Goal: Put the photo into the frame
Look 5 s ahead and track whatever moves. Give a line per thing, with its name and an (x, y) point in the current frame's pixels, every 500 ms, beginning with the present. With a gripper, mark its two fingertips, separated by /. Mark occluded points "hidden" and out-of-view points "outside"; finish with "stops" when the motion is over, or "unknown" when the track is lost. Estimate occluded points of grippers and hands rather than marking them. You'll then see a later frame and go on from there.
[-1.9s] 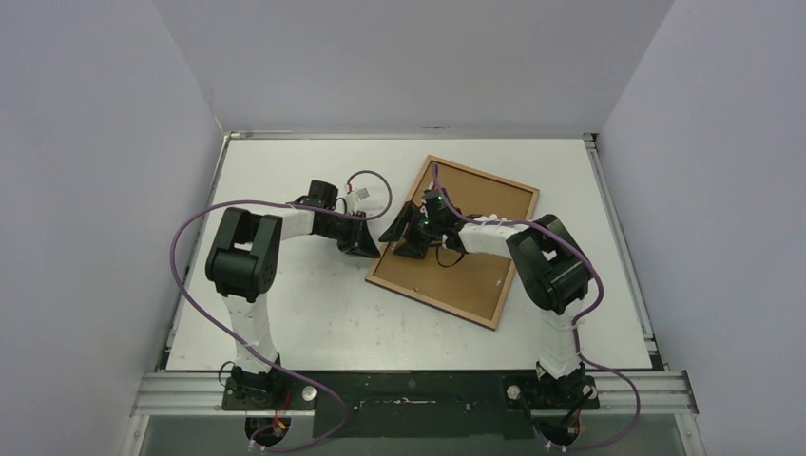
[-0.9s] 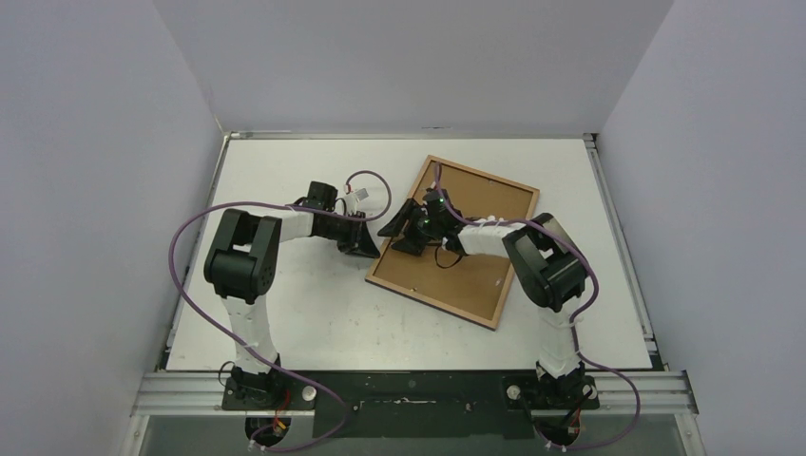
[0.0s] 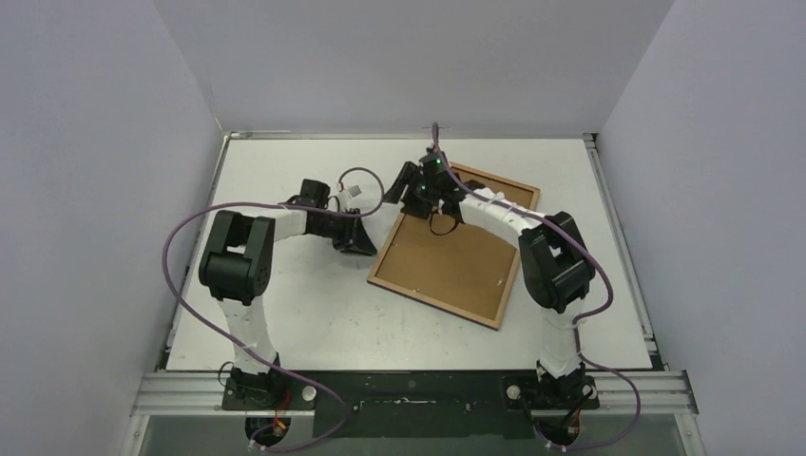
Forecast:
picture frame with beach photo: (456, 238) (456, 238) (456, 238) (450, 246) (443, 256) stops
robot's left gripper: (373, 252)/(377, 251) (347, 233)/(357, 227) (346, 235)/(356, 229) (346, 235)/(357, 229) (360, 225)/(371, 221) (374, 216)/(380, 213) (380, 221)/(385, 218) stops
robot's right gripper: (383, 201)/(401, 211) (394, 208)/(414, 212) (393, 202)/(412, 206) (391, 223)/(398, 224) (386, 214)/(402, 219) (399, 197)/(412, 205) (392, 200)/(403, 209) (387, 203)/(399, 212) (389, 209)/(400, 218) stops

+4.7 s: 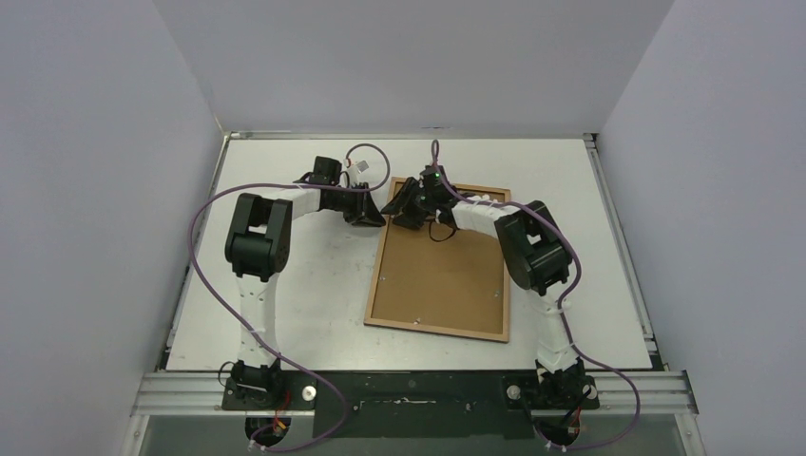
robot's left gripper: (382, 224)/(385, 223) (382, 224)/(385, 223) (383, 225)/(386, 224) (383, 225)/(385, 224) (382, 225)/(385, 224) (382, 225)/(385, 224) (382, 225)/(385, 224) (382, 225)/(384, 224) (367, 226)/(376, 220) (347, 220)/(356, 213) (342, 215)/(351, 208)
robot's right gripper: (383, 213)/(394, 221) (383, 211)/(394, 219) (381, 209)/(392, 217) (381, 210)/(392, 218) (392, 209)/(404, 217) (383, 211)/(394, 219) (379, 209)/(390, 217) (378, 207)/(389, 215) (382, 168)/(398, 174) (387, 183)/(404, 187) (377, 194)/(391, 195)

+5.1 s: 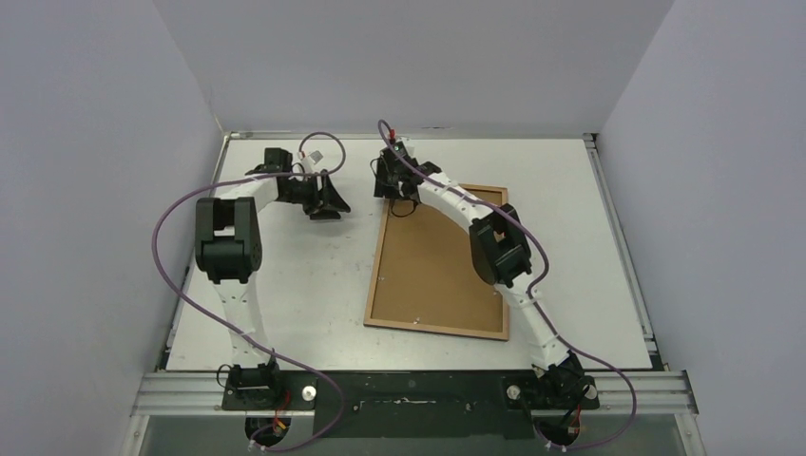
picture frame with beach photo: (443, 256) (443, 256) (443, 256) (443, 256) (443, 256) (437, 259) (439, 268) (440, 276) (438, 278) (440, 282) (443, 289)
robot's left gripper: (341, 215)/(349, 209) (329, 214)/(337, 207) (327, 217)/(335, 211) (327, 218)/(335, 212) (325, 218)/(334, 212) (325, 219)/(333, 213) (324, 219)/(333, 213) (341, 225)/(350, 219) (364, 235)/(370, 231) (365, 244)/(367, 243) (364, 253)/(366, 252)
robot's right gripper: (377, 194)/(391, 195) (371, 201)/(384, 200) (378, 201)/(393, 200) (378, 199)/(390, 198) (380, 200)/(393, 199) (379, 203)/(386, 202) (353, 270)/(358, 264) (359, 281)/(375, 263) (400, 193)/(422, 195) (380, 197)/(399, 199) (386, 218)/(405, 222)

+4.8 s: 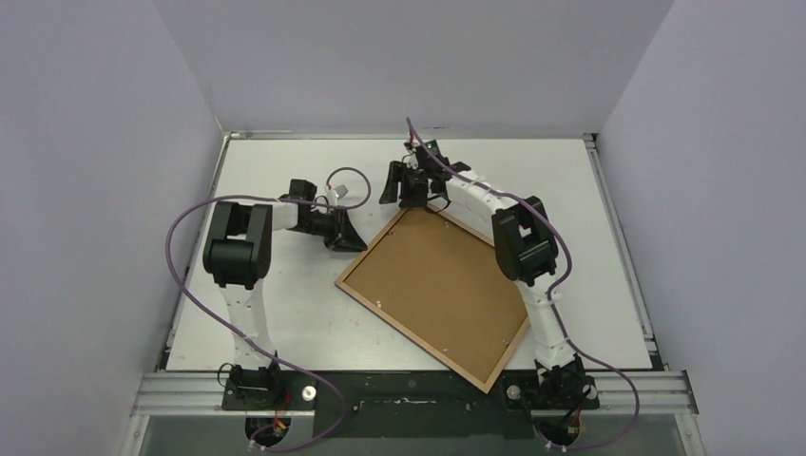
picture frame with beach photo: (442, 287) (443, 291) (442, 282) (447, 256) (448, 251) (448, 251) (448, 251) (448, 251) (448, 251) (413, 243) (406, 230)
robot's left gripper: (365, 249)/(367, 247) (364, 253)/(365, 252) (362, 253)/(364, 252) (362, 260)/(364, 258) (363, 258)/(364, 257) (363, 258)/(365, 256) (361, 253)/(364, 250) (353, 244)/(363, 239) (348, 240)/(363, 239) (365, 240)/(374, 265) (383, 255)/(384, 293)
robot's right gripper: (381, 202)/(399, 205) (382, 233)/(402, 239) (372, 216)/(391, 223) (357, 213)/(374, 217) (372, 228)/(387, 238) (362, 224)/(376, 235) (405, 201)/(424, 208) (514, 222)/(535, 234) (523, 241)/(533, 245) (495, 240)/(502, 243) (486, 198)/(490, 200)

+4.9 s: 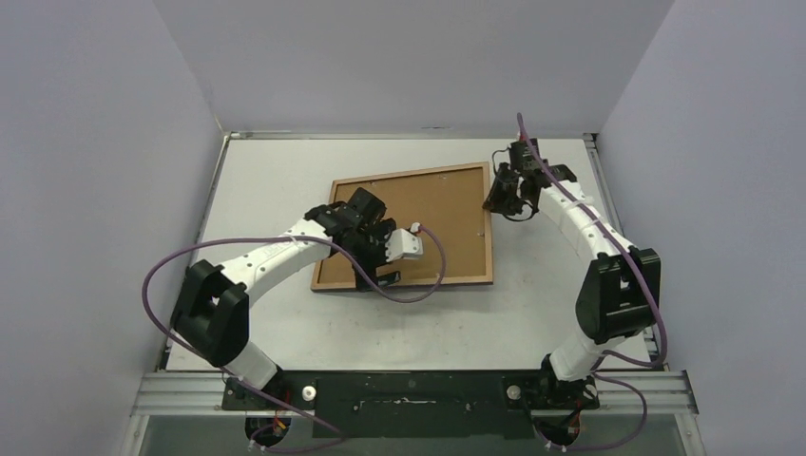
picture frame with beach photo: (407, 228) (403, 235) (402, 238) (402, 238) (400, 233) (395, 225) (389, 225) (382, 214) (374, 174) (361, 183) (348, 191)
robot's left gripper: (379, 255)/(381, 290) (397, 269)/(393, 310) (385, 270)/(384, 310) (384, 271)/(383, 310) (391, 278)/(388, 317) (388, 275)/(388, 312) (392, 258)/(395, 292) (382, 255)/(383, 262) (366, 187)/(369, 195) (348, 153)/(355, 162) (360, 152)/(367, 160)
robot's right gripper: (486, 207)/(492, 210) (482, 192)/(487, 195) (477, 235)/(491, 239) (477, 242)/(487, 244) (476, 240)/(483, 241) (476, 226)/(482, 228) (469, 228)/(476, 230) (461, 221)/(468, 223) (455, 168)/(482, 177) (470, 152)/(501, 148) (444, 196)/(469, 193)

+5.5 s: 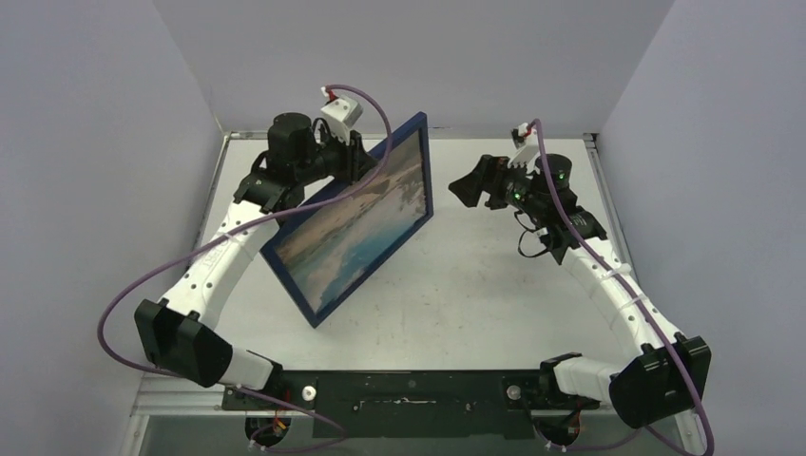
picture frame with beach photo: (353, 219) (350, 209) (380, 223) (396, 246) (398, 253) stops
robot's left gripper: (370, 157)/(376, 161) (350, 140)/(356, 141) (342, 171)/(350, 171) (342, 216)/(349, 215) (320, 217)/(349, 215) (276, 193)/(306, 189) (271, 228)/(302, 224) (272, 249)/(304, 248) (269, 231)/(303, 231) stops
robot's right gripper: (451, 185)/(479, 183) (454, 184)/(482, 183) (449, 193)/(476, 196) (448, 226)/(478, 232) (444, 235)/(474, 241) (460, 208)/(494, 213) (511, 216)/(545, 227) (526, 215)/(559, 229) (539, 227)/(574, 240) (532, 233)/(567, 243) (531, 233)/(566, 242)

